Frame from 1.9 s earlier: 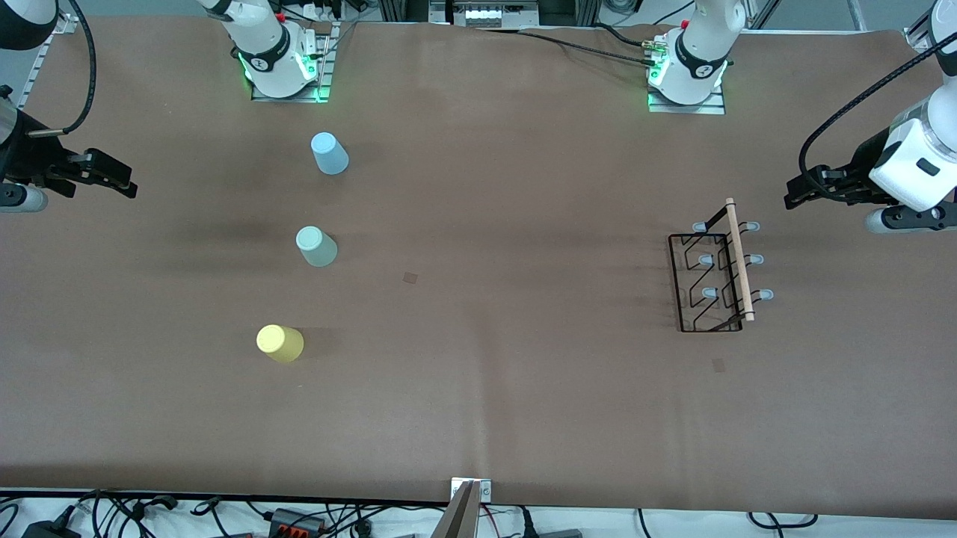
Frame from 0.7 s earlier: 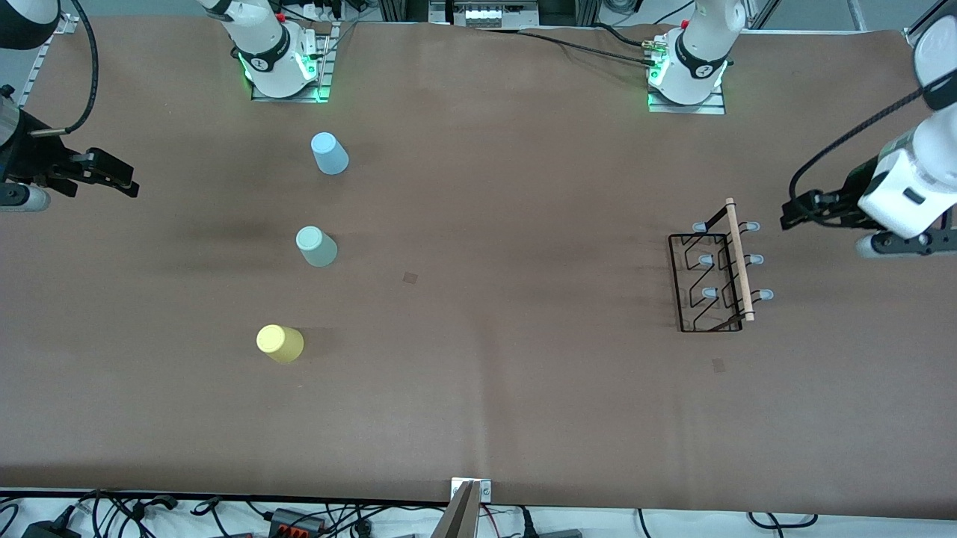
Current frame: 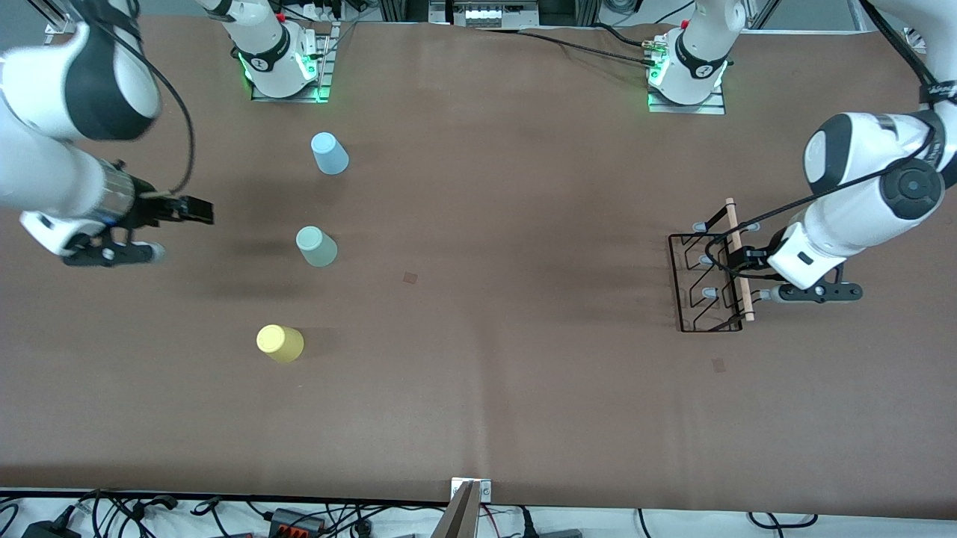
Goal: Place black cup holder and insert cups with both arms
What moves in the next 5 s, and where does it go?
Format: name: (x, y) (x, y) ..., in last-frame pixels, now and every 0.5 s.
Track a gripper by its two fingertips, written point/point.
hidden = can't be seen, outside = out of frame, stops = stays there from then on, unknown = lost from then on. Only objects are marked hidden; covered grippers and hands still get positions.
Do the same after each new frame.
black wire cup holder with wooden handle: (719, 272) (719, 272) (719, 272) (697, 264) (601, 241) (499, 226) (466, 230) stops
pale green cup: (316, 247) (316, 247) (316, 247) (316, 247) (316, 247) (316, 247) (316, 247) (316, 247) (312, 248) (355, 221) (395, 198)
robot's left gripper: (734, 270)/(779, 270) (727, 263)/(753, 264) (733, 261)/(742, 261) (712, 254)/(720, 254) (603, 222)/(611, 222) (490, 204)/(498, 205) (459, 216)/(467, 217) (456, 217)/(467, 218) (479, 230)/(522, 230) (578, 244)/(629, 246) (701, 242)/(759, 246)
robot's right gripper: (159, 222)/(209, 219) (199, 239)/(246, 238) (256, 242)/(299, 241) (273, 246)/(315, 246) (282, 244)/(323, 245) (289, 241)/(328, 243) (290, 238)/(329, 241) (294, 238)/(327, 240) (295, 240)/(322, 242) (315, 218)/(346, 216) (391, 176)/(422, 173)

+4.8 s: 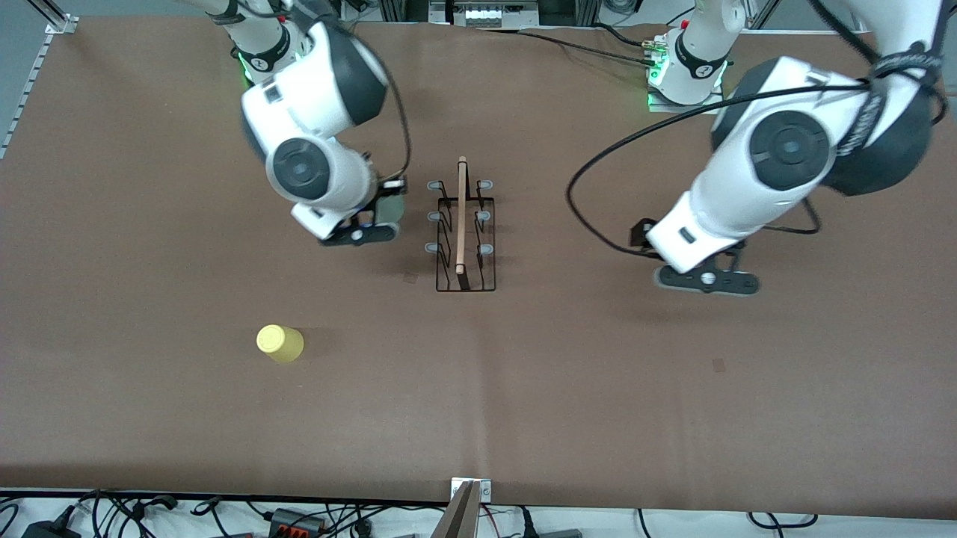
pale green cup: (386, 202) (408, 193) (427, 186) (431, 187) hidden (435, 197) stops
robot's left gripper: (645, 248)/(701, 253) (771, 228)/(832, 226) (768, 202)/(827, 199) stops
robot's right gripper: (363, 193)/(394, 190) (399, 175)/(430, 172) (406, 174)/(437, 171) (414, 175)/(444, 171) (418, 179)/(449, 176) (382, 200)/(426, 204) (279, 285)/(321, 300) (232, 333)/(273, 342) (254, 337)/(293, 345) (257, 337)/(294, 342) (264, 338)/(292, 341)

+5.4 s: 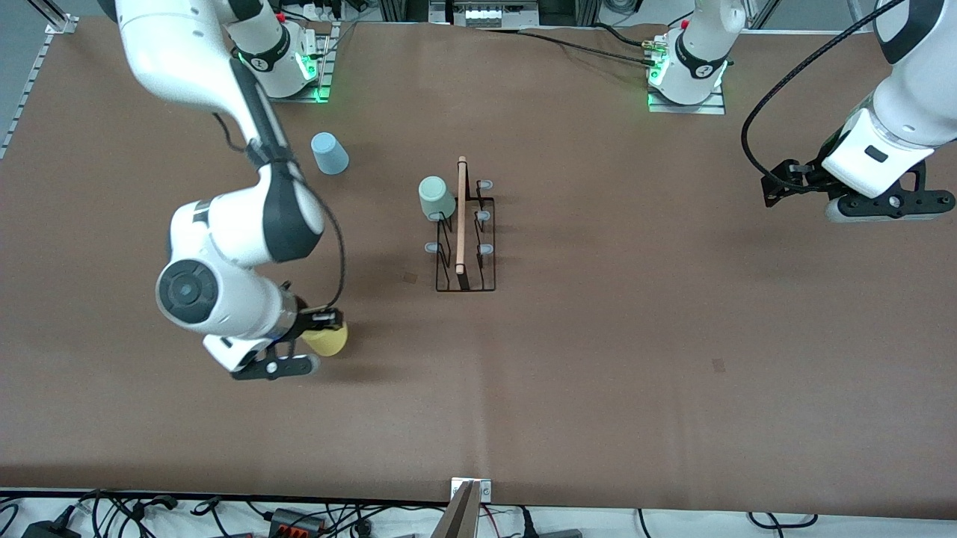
yellow cup: (325, 333) (394, 298) (425, 273) (431, 260) stops
robot's right gripper: (300, 329)/(331, 326) (371, 293)/(404, 289) (415, 262)/(447, 259) (411, 249)/(442, 246) (415, 245)/(446, 243) (407, 254)/(451, 252) (343, 271)/(394, 274) (251, 278)/(304, 288) (196, 289)/(249, 302) (81, 279)/(136, 287) (50, 248)/(108, 252)

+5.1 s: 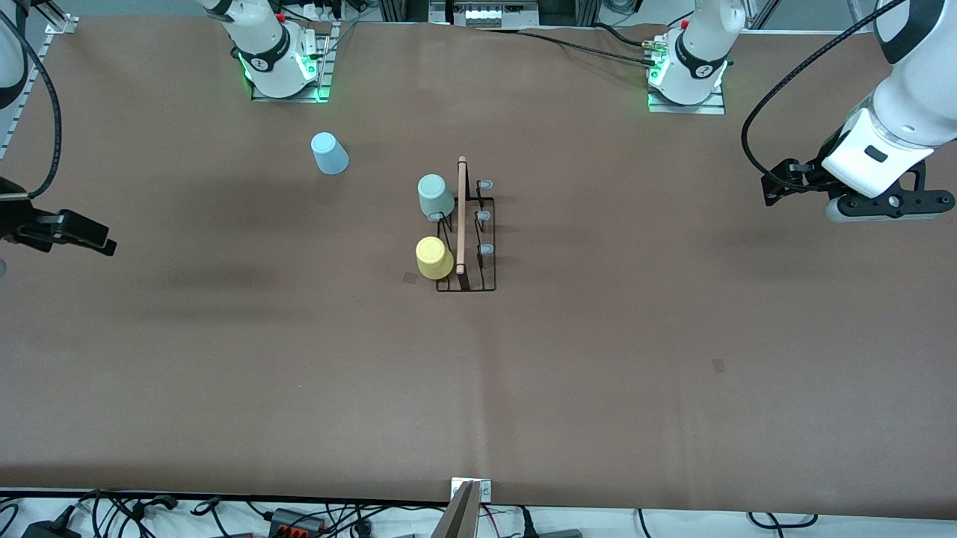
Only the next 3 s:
robot's right gripper: (53, 246)/(111, 250) (71, 214)/(126, 217) (77, 208)/(133, 210) (82, 210)/(137, 212) (91, 213)/(146, 214) (86, 209)/(142, 211) (88, 199)/(144, 201)

